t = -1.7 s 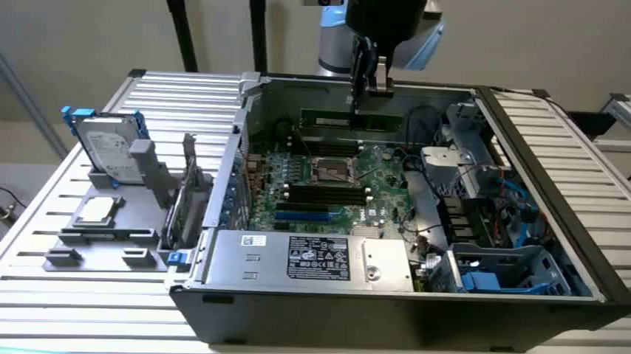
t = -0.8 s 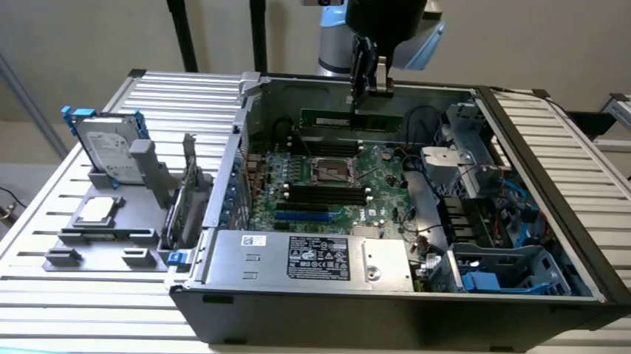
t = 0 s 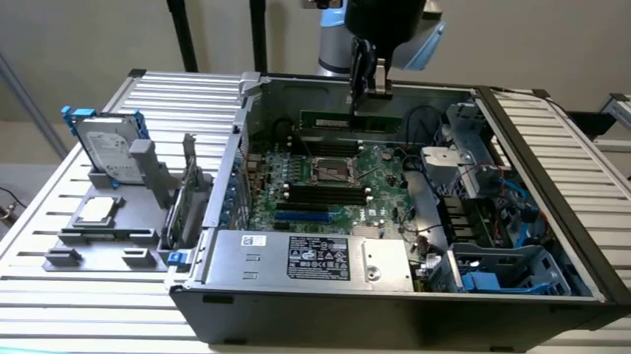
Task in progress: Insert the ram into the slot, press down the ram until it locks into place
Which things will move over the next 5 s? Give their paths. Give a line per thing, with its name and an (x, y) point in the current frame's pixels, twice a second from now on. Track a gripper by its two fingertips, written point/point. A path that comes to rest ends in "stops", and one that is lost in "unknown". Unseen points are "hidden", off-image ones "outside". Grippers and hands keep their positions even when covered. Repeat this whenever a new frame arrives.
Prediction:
green RAM stick: (350, 123) (349, 128) (347, 132) (346, 136) (344, 140) (342, 145) (340, 149) (337, 154) (335, 158) (334, 162) (333, 166)
gripper: (355, 124)/(355, 126) (353, 130)/(353, 131) (352, 134)/(352, 136) (350, 138)/(351, 140) (348, 142)/(349, 144) (346, 147)/(346, 148) (343, 151)/(344, 153) (341, 156)/(341, 157) (339, 160)/(339, 162) (337, 164)/(337, 166) (336, 168)/(337, 170)

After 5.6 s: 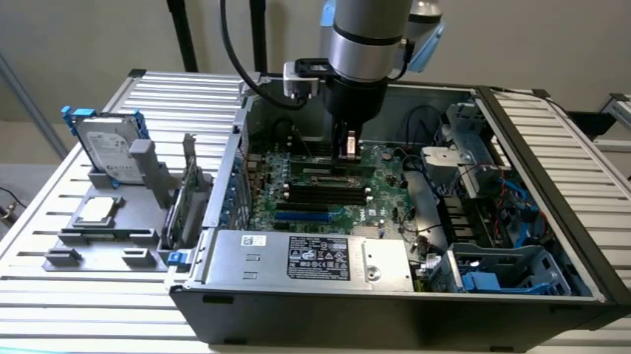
green RAM stick: (332, 171) (332, 175) (331, 179) (330, 183) (329, 186) (329, 189) stops
gripper: (335, 173)/(336, 175) (335, 177)/(335, 179) (334, 182)/(334, 183) (333, 185)/(334, 187) (333, 189)/(333, 191) stops

